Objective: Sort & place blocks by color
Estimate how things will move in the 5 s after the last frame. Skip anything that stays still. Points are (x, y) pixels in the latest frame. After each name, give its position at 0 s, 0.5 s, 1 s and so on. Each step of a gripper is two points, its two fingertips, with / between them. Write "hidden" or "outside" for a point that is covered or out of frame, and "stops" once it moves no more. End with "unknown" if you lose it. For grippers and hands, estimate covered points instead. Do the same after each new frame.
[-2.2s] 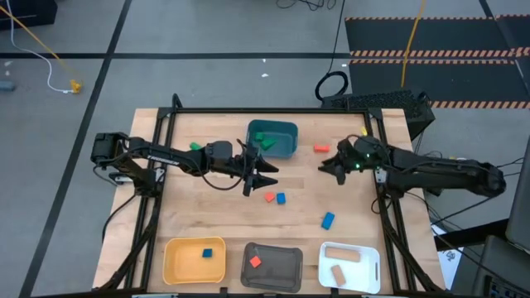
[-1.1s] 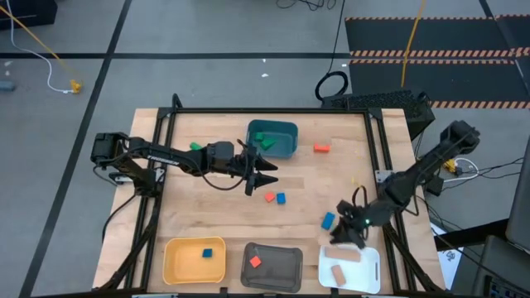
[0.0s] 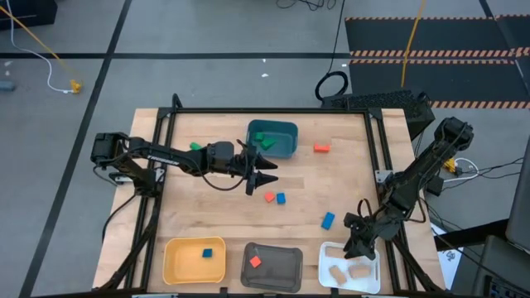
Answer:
robot's left gripper: (278, 168)/(278, 179) (267, 176)/(271, 185) (240, 165)/(249, 172) (220, 150)/(229, 156) (194, 142)/(206, 143) (201, 142)/(213, 138) (202, 145)/(214, 140) (191, 152)/(201, 144) (193, 154)/(202, 146) stops
robot's right gripper: (345, 259)/(344, 253) (334, 247)/(330, 239) (321, 218)/(317, 208) (314, 186)/(315, 175) (314, 181)/(316, 169) stops

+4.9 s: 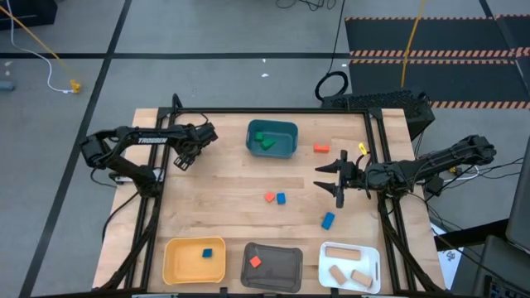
long green block: hidden hidden (198, 154) (207, 155) (218, 156) (233, 148) (245, 135) (249, 136) (252, 137) (267, 149) (272, 151)
robot's left gripper: (192, 157)/(199, 148) (189, 153)/(195, 146) (194, 153)/(198, 149) (202, 158)/(207, 154) (216, 158)/(221, 154) (230, 152)/(235, 149) (249, 134)/(252, 133) (251, 137)/(254, 135) (251, 140)/(256, 138) (251, 141)/(261, 136) (257, 142)/(264, 138)

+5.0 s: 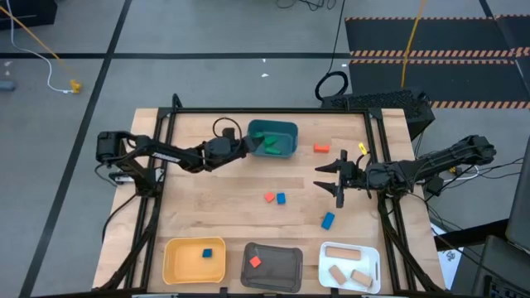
robot's left gripper: (257, 142)/(264, 138) (263, 151)/(269, 153) (267, 149)/(271, 153) (268, 152)/(271, 155) (272, 169)/(272, 170) (272, 189)/(272, 190) (272, 190)/(272, 191) (271, 180)/(271, 186) (271, 172)/(271, 180) (271, 178)/(271, 184) (271, 182)/(271, 189)
robot's right gripper: (314, 181)/(316, 169) (314, 181)/(316, 169) (314, 181)/(316, 169) (314, 181)/(316, 169) (314, 181)/(316, 169) (314, 181)/(316, 169) (314, 181)/(315, 169) (314, 180)/(315, 168) (315, 183)/(315, 172) (308, 182)/(309, 171) (310, 156)/(317, 146)

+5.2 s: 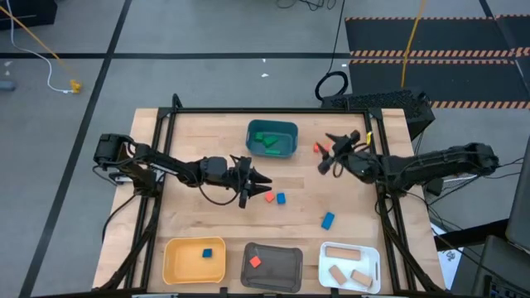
red arch block: (321, 149) (321, 149) (321, 149) (321, 149) (321, 149) (321, 149) (321, 149) (321, 149) (319, 149) (313, 155) (302, 165)
robot's right gripper: (317, 142)/(325, 134) (321, 142)/(328, 135) (319, 147)/(326, 140) (316, 146)/(323, 140) (317, 147)/(323, 141) (315, 149)/(321, 140) (318, 151)/(321, 141) (318, 152)/(320, 147) (318, 150)/(319, 148) (311, 149)/(312, 147) (300, 158)/(300, 156)

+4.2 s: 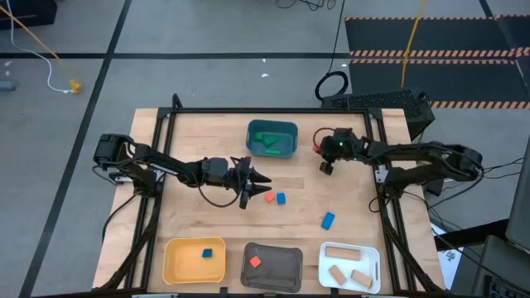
red arch block: (319, 149) (308, 159) (298, 169) (293, 177) (282, 179) (277, 179) (273, 179) (274, 180) (274, 180) (271, 217) (268, 245)
robot's left gripper: (271, 182)/(271, 189) (271, 175)/(272, 182) (271, 177)/(272, 184) (271, 186)/(271, 197) (277, 174)/(278, 193) (278, 175)/(279, 189) (278, 177)/(279, 186) (278, 178)/(279, 187) (278, 181)/(279, 190) (274, 219)/(272, 227) (270, 252)/(270, 260)
robot's right gripper: (315, 150)/(316, 148) (305, 147)/(306, 145) (296, 169)/(295, 167) (291, 180)/(291, 178) (281, 183)/(280, 181) (272, 183)/(272, 181) (273, 183)/(272, 180) (273, 188)/(271, 179) (291, 182)/(290, 170) (295, 182)/(296, 173) (308, 208)/(311, 201)

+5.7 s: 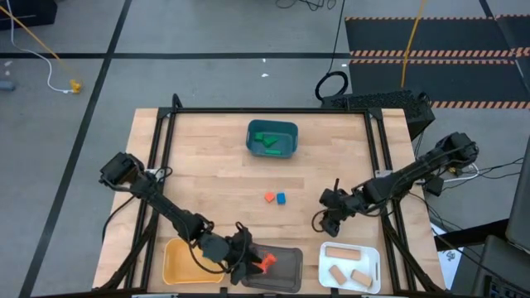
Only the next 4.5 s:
long blue block: hidden hidden (328, 220) (328, 221) (328, 222) (325, 221) (321, 220) (316, 216) (310, 204) (306, 197)
robot's left gripper: (262, 263)/(263, 272) (265, 260)/(265, 271) (267, 253)/(267, 264) (268, 247)/(268, 257) (271, 237)/(271, 246) (272, 236)/(272, 246) (272, 237)/(272, 247) (273, 239)/(272, 249) (281, 216)/(284, 224) (284, 194)/(289, 199)
robot's right gripper: (318, 223)/(322, 215) (321, 223)/(325, 215) (326, 224)/(331, 215) (329, 222)/(324, 207) (333, 222)/(324, 210) (330, 225)/(322, 213) (326, 224)/(323, 216) (318, 223)/(318, 216) (312, 211)/(312, 204) (301, 199)/(301, 192)

